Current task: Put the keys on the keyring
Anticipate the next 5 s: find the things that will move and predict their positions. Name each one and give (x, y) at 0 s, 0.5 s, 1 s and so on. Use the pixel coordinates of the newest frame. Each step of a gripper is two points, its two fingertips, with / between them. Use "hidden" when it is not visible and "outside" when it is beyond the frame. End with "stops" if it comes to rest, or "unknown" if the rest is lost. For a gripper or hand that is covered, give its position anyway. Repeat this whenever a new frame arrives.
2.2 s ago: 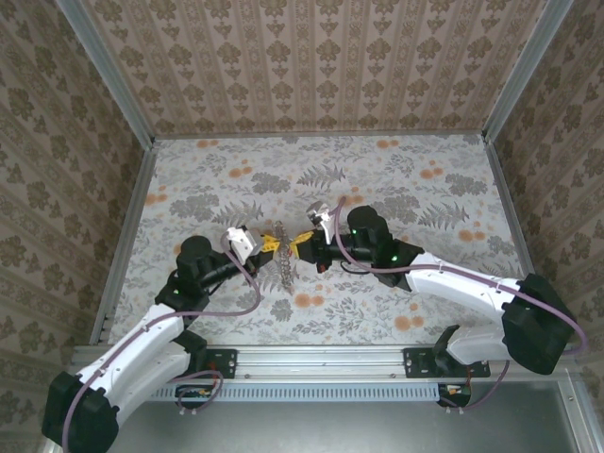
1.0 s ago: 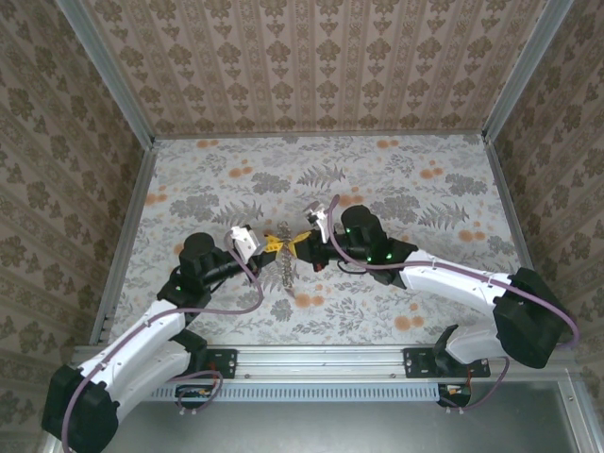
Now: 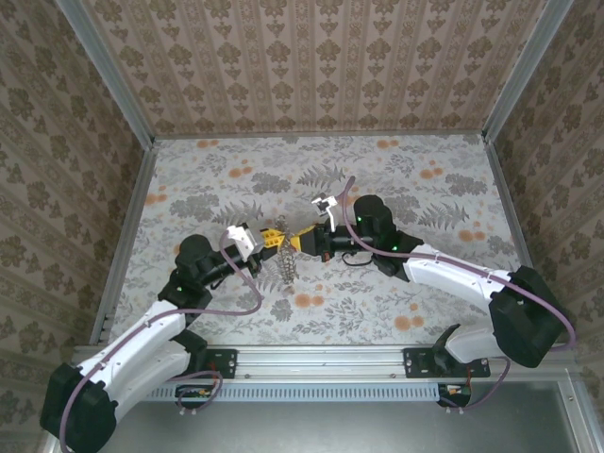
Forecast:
metal keyring holder with many rings: (286, 249) (290, 248) (292, 250) (296, 254) (301, 256) (301, 257) (301, 259) (308, 266) (310, 263) (311, 261) (313, 259)
key with red tag: (293, 245) (296, 248) (303, 236) (303, 246) (307, 251) (309, 253) (311, 252) (313, 256) (315, 256) (318, 256) (320, 256)
key with pale pink tag: (290, 288) (295, 286) (301, 286) (299, 293) (302, 296) (303, 296) (304, 297) (312, 311) (310, 307) (309, 303) (311, 299)
robot's left gripper: (283, 236)/(283, 236) (283, 235)/(283, 235) (285, 237)/(285, 237) (291, 240)/(291, 241) (295, 243)/(296, 243) (298, 244)/(298, 244) (299, 243)/(299, 243) (297, 241)/(300, 249) (303, 248)/(305, 255) (307, 249)/(307, 249) (311, 246)/(311, 246)
robot's right gripper: (291, 241)/(292, 241) (297, 243)/(299, 240) (308, 240)/(310, 232) (306, 246)/(305, 235) (305, 247)/(305, 237) (305, 248)/(304, 239) (304, 244)/(304, 243) (311, 252)/(311, 252) (310, 251)/(310, 250) (313, 251)/(313, 248) (318, 249)/(318, 245)

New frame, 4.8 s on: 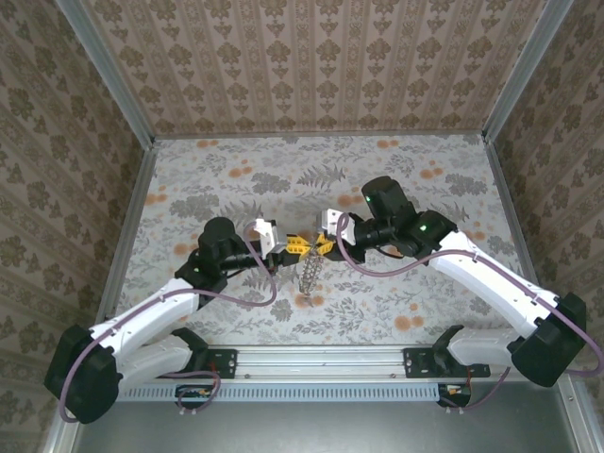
metal keyring holder with many rings: (312, 260) (314, 258) (316, 258) (317, 259) (316, 258) (315, 257) (315, 259) (316, 262) (315, 266) (325, 264) (326, 265)
key with pale pink tag: (308, 300) (315, 297) (323, 302) (323, 304) (318, 300) (313, 296) (311, 295) (312, 297) (309, 305) (318, 301) (321, 304)
robot's right gripper: (318, 251)/(318, 245) (316, 248)/(317, 243) (316, 249)/(317, 242) (324, 246)/(325, 237) (324, 248)/(324, 241) (319, 248)/(319, 243) (319, 247)/(319, 246) (321, 254)/(321, 253) (322, 255)/(322, 254) (329, 254)/(329, 249) (330, 255)/(330, 247)

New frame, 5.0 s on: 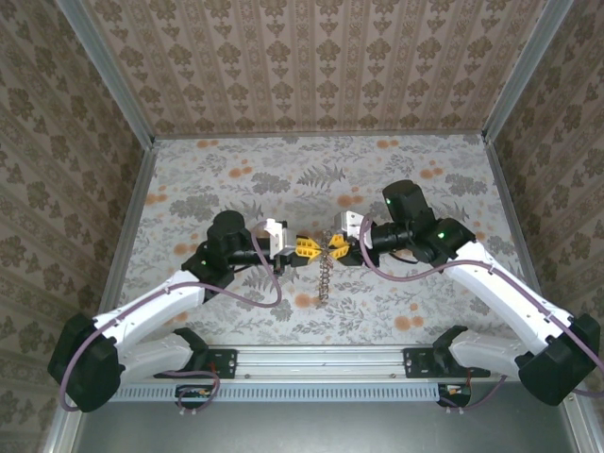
key with pale pink tag: (321, 304) (312, 302) (310, 294) (312, 295) (314, 296) (320, 301) (332, 299) (323, 300) (328, 301) (328, 298) (329, 296)
robot's left gripper: (320, 252)/(320, 252) (321, 251)/(321, 251) (324, 246)/(324, 246) (322, 249)/(323, 256) (326, 253)/(326, 258) (327, 254)/(327, 254) (331, 250)/(331, 250) (324, 249)/(325, 260) (329, 244)/(330, 255) (335, 255)/(335, 255) (329, 249)/(329, 249)
robot's right gripper: (330, 255)/(330, 247) (328, 256)/(328, 249) (327, 248)/(327, 247) (331, 254)/(331, 254) (331, 256)/(331, 255) (336, 257)/(337, 250) (333, 254)/(334, 250) (336, 254)/(336, 253) (337, 258)/(337, 257) (338, 258)/(338, 257) (341, 254)/(342, 245)

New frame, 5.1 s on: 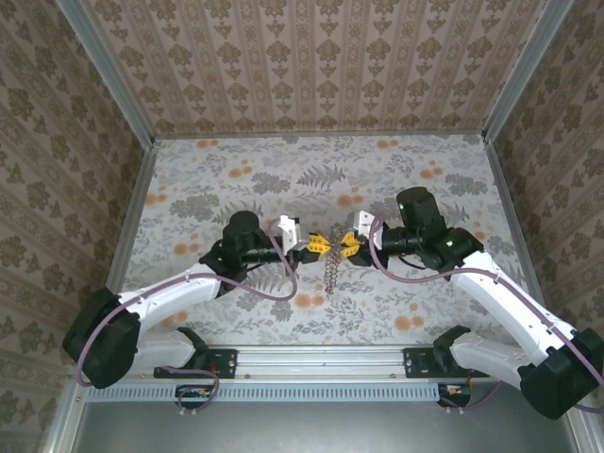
key with red tag: (338, 255) (338, 251) (339, 252) (343, 260) (346, 264) (345, 264) (344, 262) (343, 258) (343, 261) stops
robot's left gripper: (329, 247)/(329, 247) (332, 244)/(332, 244) (333, 243)/(333, 244) (339, 242)/(339, 249) (343, 252)/(343, 255) (341, 254)/(341, 255) (336, 252)/(336, 252) (337, 249)/(337, 249) (337, 245)/(337, 246) (338, 244)/(339, 253) (339, 255)/(339, 255)

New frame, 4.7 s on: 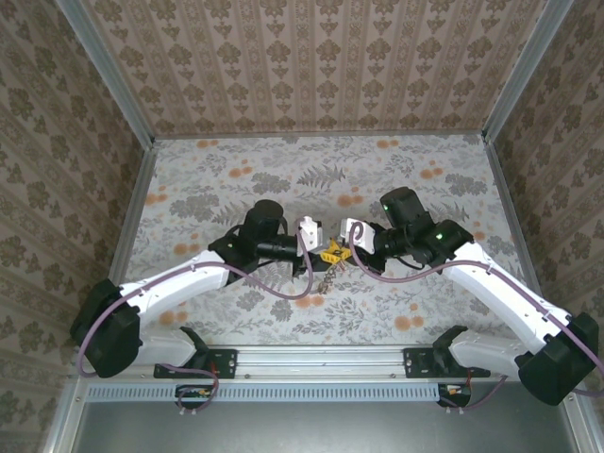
key with red tag: (342, 266) (339, 264) (337, 262) (335, 261) (336, 265) (343, 268) (343, 266) (342, 264) (342, 263) (345, 255) (346, 252)
key with pale pink tag: (322, 293) (334, 297) (332, 300) (317, 297) (319, 296) (327, 303) (327, 301) (327, 298) (332, 300) (336, 298) (334, 295)
robot's left gripper: (339, 253)/(340, 260) (339, 254)/(339, 254) (336, 251)/(336, 251) (336, 248)/(336, 249) (333, 246)/(334, 251) (331, 248)/(332, 255) (334, 252)/(334, 261) (334, 252)/(335, 260) (335, 252)/(335, 252) (336, 245)/(336, 245) (338, 244)/(338, 245)
robot's right gripper: (341, 255)/(341, 255) (342, 257)/(343, 252) (338, 255)/(339, 250) (334, 255)/(335, 251) (336, 254)/(336, 253) (341, 260)/(341, 260) (342, 262)/(342, 261) (339, 257)/(339, 256) (338, 255)/(338, 254) (344, 258)/(346, 248) (347, 255)/(348, 243)

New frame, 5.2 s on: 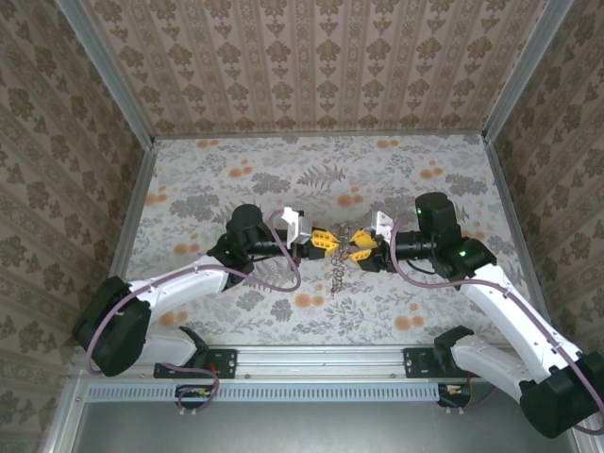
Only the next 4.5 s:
metal keyring holder with many rings: (340, 257) (339, 259) (338, 256) (336, 260) (334, 267) (332, 270) (331, 270) (331, 270) (333, 266) (335, 263)
key with red tag: (346, 253) (347, 255) (344, 253) (342, 256) (341, 262) (341, 266) (342, 266) (343, 265) (343, 259) (343, 255)
key with pale pink tag: (333, 294) (339, 296) (333, 289) (329, 292) (325, 303) (323, 305) (324, 304) (326, 303) (328, 300) (329, 297)
robot's left gripper: (337, 245)/(337, 245) (337, 246)/(337, 246) (337, 246)/(337, 246) (336, 243)/(336, 244) (338, 250)/(338, 255) (340, 251)/(340, 255) (336, 255)/(335, 260) (335, 256)/(335, 256) stops
robot's right gripper: (349, 256)/(351, 243) (348, 249)/(349, 239) (340, 248)/(341, 245) (340, 244)/(340, 243) (341, 253)/(341, 252) (341, 255)/(341, 254) (341, 256)/(341, 255) (340, 255)/(341, 254) (343, 256)/(344, 250) (344, 253)/(345, 249)

